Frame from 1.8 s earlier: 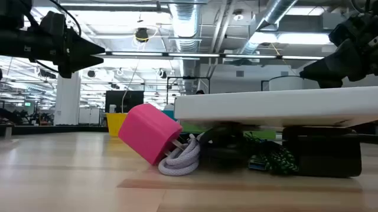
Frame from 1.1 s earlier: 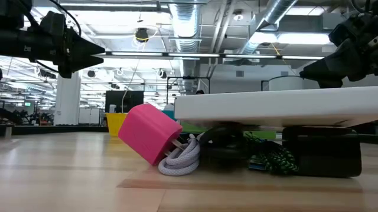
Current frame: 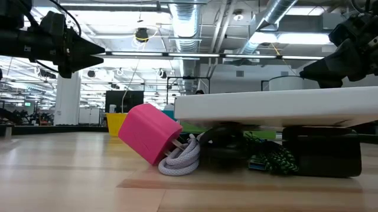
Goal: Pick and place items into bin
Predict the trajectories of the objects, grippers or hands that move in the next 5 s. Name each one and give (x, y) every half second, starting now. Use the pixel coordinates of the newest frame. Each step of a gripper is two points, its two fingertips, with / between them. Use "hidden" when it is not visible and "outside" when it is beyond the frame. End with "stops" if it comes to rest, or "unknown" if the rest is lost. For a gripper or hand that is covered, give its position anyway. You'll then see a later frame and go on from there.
robot's right gripper: (303, 72)/(300, 76) (303, 72)/(300, 76) (303, 72)/(300, 76) (294, 44)/(292, 51) (288, 23)/(287, 30) (294, 19)/(290, 24) outside/(352, 57) outside/(360, 61) (357, 47)/(363, 103) (339, 83)/(351, 132) (314, 96)/(330, 139)

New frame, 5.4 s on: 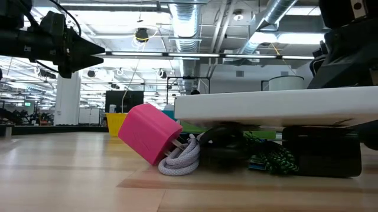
flat white box: (278, 109) (274, 110) (271, 109) (271, 109) (269, 112) (268, 114) (270, 116) (259, 83) (245, 41) (196, 34) (201, 65)
robot's right gripper: (308, 98)/(324, 141) (300, 95)/(317, 137) (304, 111)/(316, 138) (305, 113)/(314, 136) (306, 116)/(312, 132) (306, 116)/(311, 129) (312, 114)/(317, 128) (304, 88)/(308, 102) (284, 42)/(285, 51) (232, 34)/(233, 40) (224, 62)/(225, 65)

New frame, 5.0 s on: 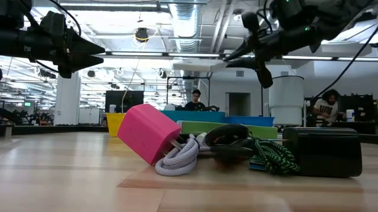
flat white box: (201, 65) (206, 77) (191, 89) (197, 104) (203, 107) (207, 111) hidden hidden hidden hidden hidden
robot's right gripper: (224, 62)/(225, 65) (226, 74)/(228, 77) (210, 85)/(211, 88) (214, 94)/(216, 96) (213, 93)/(215, 96) (210, 89)/(213, 94) (201, 72)/(204, 82) (224, 80)/(228, 95) (260, 65)/(263, 81) (299, 73)/(302, 80) (296, 76)/(306, 91)

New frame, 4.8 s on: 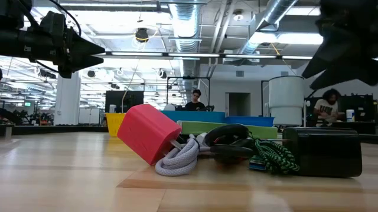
robot's right gripper: (302, 77)/(310, 87) (285, 92)/(300, 110) (285, 111)/(305, 134) (269, 119)/(289, 145) (257, 114)/(275, 140) (254, 117)/(272, 142) (254, 114)/(271, 140) (256, 115)/(274, 142) (256, 116)/(274, 142) (252, 116)/(270, 143) (246, 122)/(265, 150)

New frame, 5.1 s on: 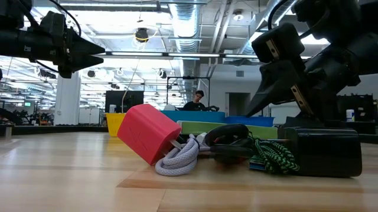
green and white Acer box: (227, 130) (226, 128) (226, 127) (226, 125) (227, 123) (231, 122) (228, 119) (227, 117) (219, 68) (204, 56) (188, 73)
green and black braided cable: (272, 156) (272, 156) (272, 156) (276, 157) (280, 157) stops
black wall charger: (322, 152) (322, 152) (322, 152) (327, 153) (331, 153) stops
robot's right gripper: (247, 123)/(265, 150) (252, 128)/(265, 149) (255, 131)/(266, 148) (257, 133)/(266, 147) (260, 131)/(268, 144) (262, 122)/(269, 135) (261, 120)/(265, 129) (259, 119)/(262, 126) (246, 72)/(248, 79) (221, 61)/(222, 67) (204, 76)/(205, 80)

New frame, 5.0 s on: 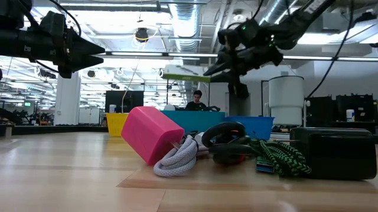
green and white Acer box: (188, 73) (187, 97) hidden hidden hidden hidden hidden hidden hidden hidden hidden
robot's right gripper: (204, 76)/(205, 80) (202, 97)/(204, 100) (201, 92)/(204, 101) (196, 59)/(198, 72) outside/(228, 4) outside (314, 26)/(300, 47) (365, 35)/(333, 68) (373, 50)/(339, 76) (353, 78)/(324, 90) (344, 84)/(315, 94)

